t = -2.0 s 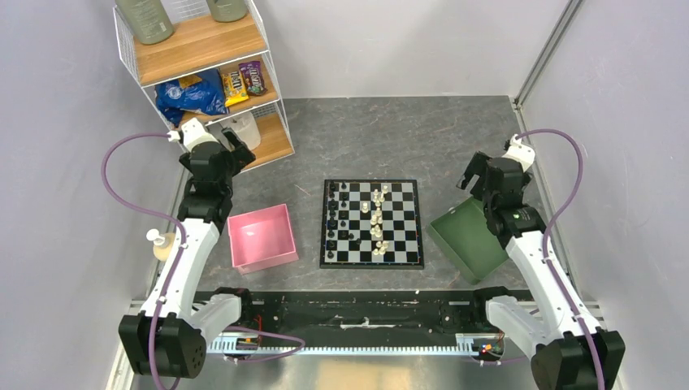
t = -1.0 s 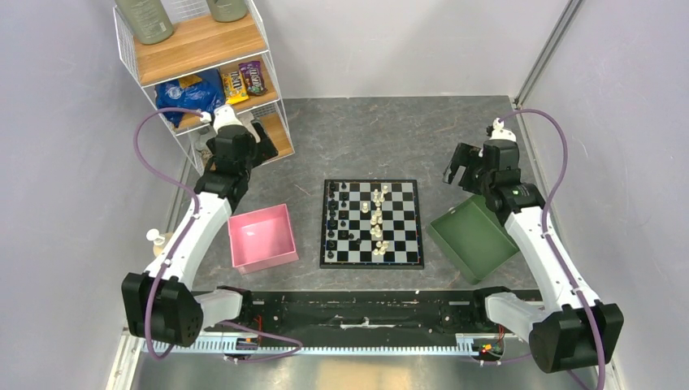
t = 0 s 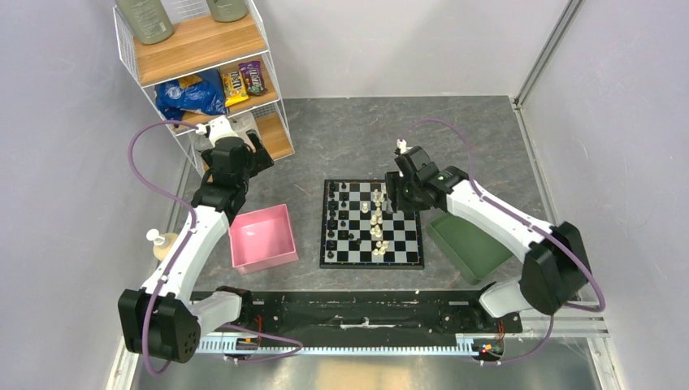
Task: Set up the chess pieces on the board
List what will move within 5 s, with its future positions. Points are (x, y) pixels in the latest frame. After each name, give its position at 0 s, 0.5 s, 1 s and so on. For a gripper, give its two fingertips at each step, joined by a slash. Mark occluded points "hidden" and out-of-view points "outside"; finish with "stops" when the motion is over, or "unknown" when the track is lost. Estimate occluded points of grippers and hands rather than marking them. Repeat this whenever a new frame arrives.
white chess rook: (385, 189) (385, 189) (385, 189) (385, 189) (385, 189) (385, 189) (385, 189) (386, 188) (389, 187) (398, 185) (407, 186)
robot's right gripper: (388, 208)/(407, 207) (378, 185)/(393, 184) (386, 184)/(398, 184) (383, 185)/(392, 186) (383, 185)/(390, 185) (385, 185)/(388, 185) (384, 185)/(392, 185) (388, 185)/(391, 185) (391, 185)/(393, 185) (399, 182)/(401, 182) (409, 183)/(411, 183)

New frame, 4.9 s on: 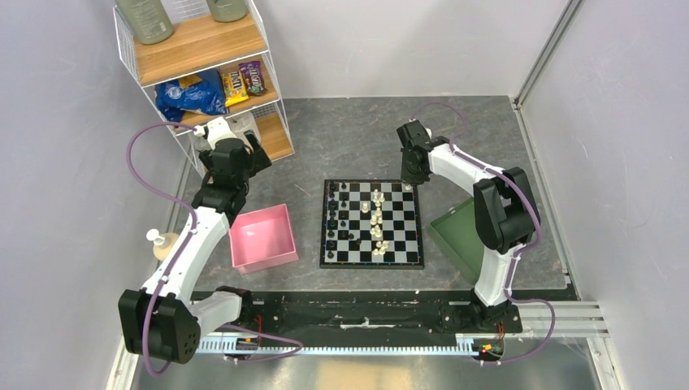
white chess knight: (380, 196) (380, 196) (380, 196) (380, 196) (381, 197) (390, 196) (406, 193) stops
robot's right gripper: (409, 183)/(411, 183) (405, 183)/(415, 183) (385, 179)/(400, 178) (379, 191)/(389, 190) (382, 195)/(387, 195) (391, 195)/(392, 195) (409, 190)/(410, 190) (410, 190)/(411, 190) (406, 192)/(413, 193) (399, 182)/(412, 183) (363, 195)/(375, 193)

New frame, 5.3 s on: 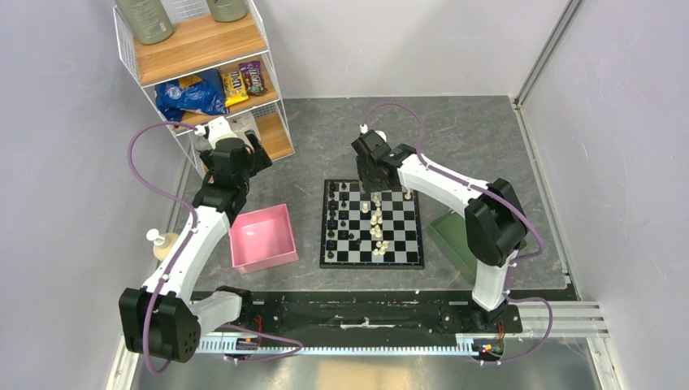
white chess pawn: (376, 194) (376, 194) (376, 194) (386, 190) (395, 185) stops
robot's right gripper: (366, 190)/(377, 188) (375, 190)/(384, 189) (375, 190)/(378, 190) (385, 186)/(386, 186) (396, 183)/(398, 183) (393, 183)/(401, 184) (373, 186)/(383, 184) (372, 197)/(379, 196) stops

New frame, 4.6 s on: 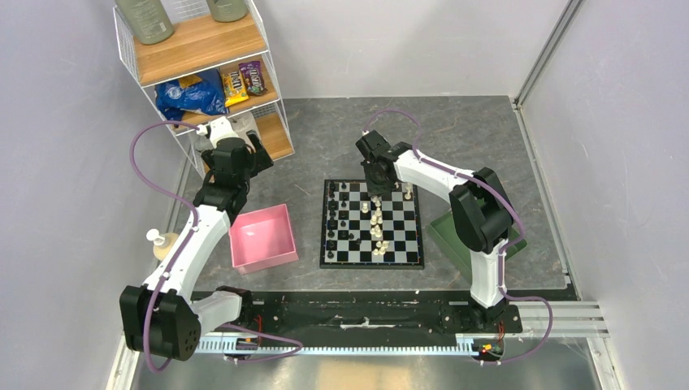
white chess pawn: (375, 198) (375, 198) (376, 197) (388, 195) (394, 195) (395, 195) (396, 195) (396, 195) (396, 195) (396, 195) hidden
robot's right gripper: (373, 195)/(377, 195) (374, 195)/(377, 195) (376, 194)/(377, 194) (388, 193)/(390, 193) (396, 193)/(397, 193) (397, 191)/(398, 191) (391, 190)/(401, 189) (374, 198)/(384, 197) (375, 203)/(381, 202) (379, 200)/(380, 200) (388, 194)/(388, 194)

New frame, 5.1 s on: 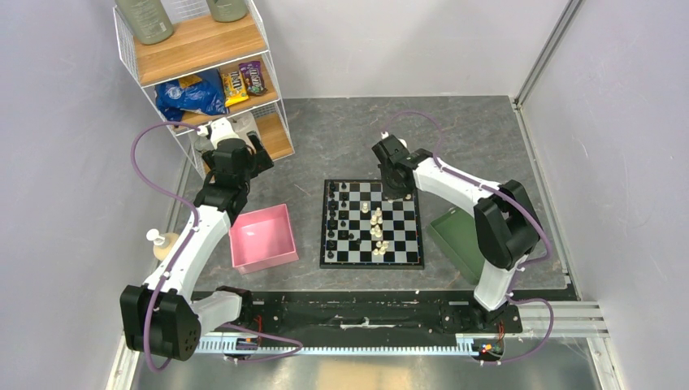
robot's right gripper: (391, 197)/(392, 197) (399, 200)/(400, 200) (397, 202)/(399, 202) (393, 203)/(401, 203) (375, 193)/(388, 191) (370, 202)/(380, 201) (374, 206)/(380, 206) stops

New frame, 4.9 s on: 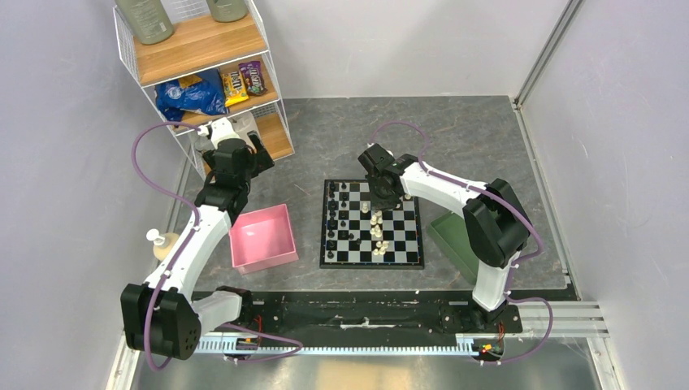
white chess bishop: (378, 213) (378, 211) (386, 203) (408, 206) stops
robot's right gripper: (377, 210)/(381, 209) (378, 209)/(380, 209) (384, 197)/(386, 196) (411, 203)/(413, 203) (410, 203)/(412, 203) (409, 202)/(412, 202) (408, 201)/(416, 201) (392, 201)/(401, 201) (370, 209)/(379, 207) (365, 213)/(375, 211) (360, 206)/(371, 204)

